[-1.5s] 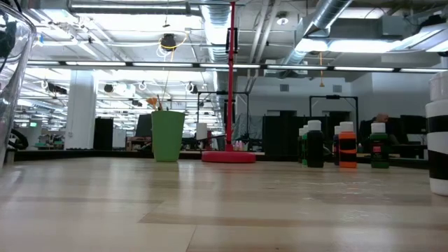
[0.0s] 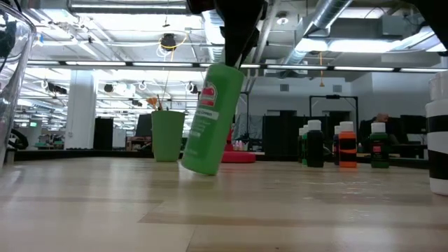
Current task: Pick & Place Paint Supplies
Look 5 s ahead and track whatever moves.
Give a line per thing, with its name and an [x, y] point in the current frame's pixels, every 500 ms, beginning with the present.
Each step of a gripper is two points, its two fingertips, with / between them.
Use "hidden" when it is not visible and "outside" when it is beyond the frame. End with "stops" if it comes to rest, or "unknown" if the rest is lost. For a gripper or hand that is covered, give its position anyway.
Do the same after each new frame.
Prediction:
large green paint bottle: [214, 113] [203, 113] [192, 113] [181, 113] [181, 113] [181, 113] [180, 113] [177, 99] hidden hidden hidden
robot's left gripper: outside outside outside outside [203, 30]/[188, 4] [206, 55]/[191, 34] [197, 63]/[188, 51] [195, 58]/[190, 51] outside outside outside
robot's right gripper: [230, 70]/[232, 75] [219, 66]/[222, 75] [228, 16]/[232, 36] outside outside outside outside outside outside outside outside

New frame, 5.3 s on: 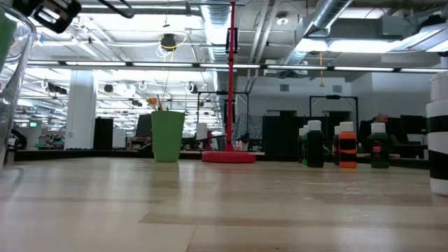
large green paint bottle: [4, 39] [7, 69] hidden hidden hidden hidden hidden hidden hidden hidden hidden
white paint bottle with black tape: [438, 134] [438, 134] [438, 134] [438, 134] [438, 134] [438, 134] [438, 134] [438, 134] [438, 134] [395, 128] [292, 113]
clear plastic container: [11, 84] [15, 92] stops
robot's left gripper: outside [19, 4]/outside [27, 8]/outside outside outside outside outside outside outside outside outside
robot's right gripper: outside outside outside outside outside outside/[440, 17] outside/[447, 62] outside/[443, 95] outside/[435, 111] [427, 102]/[419, 109] [294, 86]/[296, 93]

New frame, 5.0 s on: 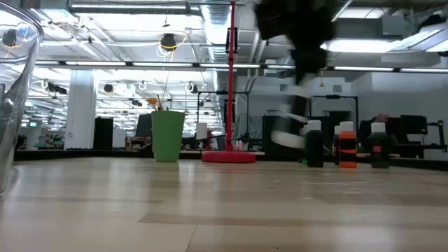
white paint bottle with black tape: [292, 113] [234, 98] [181, 114] [182, 137] [181, 137] stops
robot's left gripper: outside outside outside outside outside [161, 11]/outside [185, 65]/[169, 47] [195, 94]/[180, 82] [196, 105]/[183, 96] [197, 112]/[185, 105] [190, 113]/[184, 109]
robot's right gripper: [294, 86]/[296, 93] [237, 79]/[242, 85] [186, 94]/[191, 98] [186, 114]/[190, 117] [181, 109]/[188, 114] outside/[247, 8] outside outside outside stops

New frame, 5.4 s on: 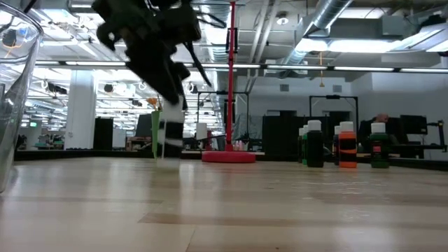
white paint bottle with black tape: [171, 130] [132, 31] hidden hidden hidden hidden hidden hidden hidden hidden hidden
robot's left gripper: [183, 105]/[178, 101] outside outside outside outside outside outside outside outside outside outside

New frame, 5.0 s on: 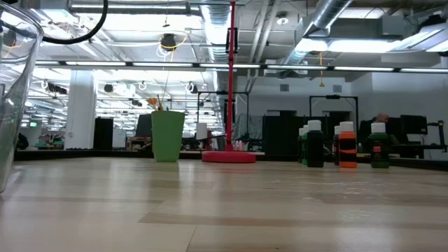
black paint bottle with white cap: [315, 144] [315, 144] [315, 144] [315, 144] [315, 144] [315, 144] [315, 144] [315, 144] [315, 144] [315, 144] [305, 140]
robot's right gripper: outside outside outside outside outside outside/[264, 9] [302, 78]/[313, 78] [310, 109]/[322, 109] [307, 123]/[319, 123] [307, 130]/[317, 130] [307, 129]/[313, 129]

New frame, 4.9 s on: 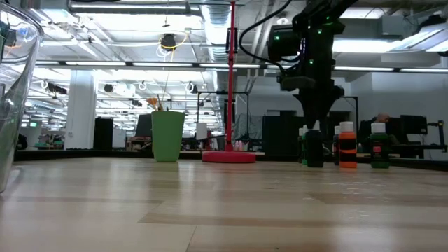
black paint bottle with white cap: [315, 144] [264, 121] [210, 126] [192, 137] [189, 139] stops
robot's right gripper: [310, 130]/[315, 130] [259, 97]/[266, 101] [204, 102]/[211, 105] [192, 119]/[199, 121] [189, 114]/[201, 118] [244, 79]/[254, 80] [290, 110]/[298, 108] [300, 128]/[309, 126] [300, 129]/[308, 127] [306, 139]/[314, 137] [306, 138]/[311, 137]

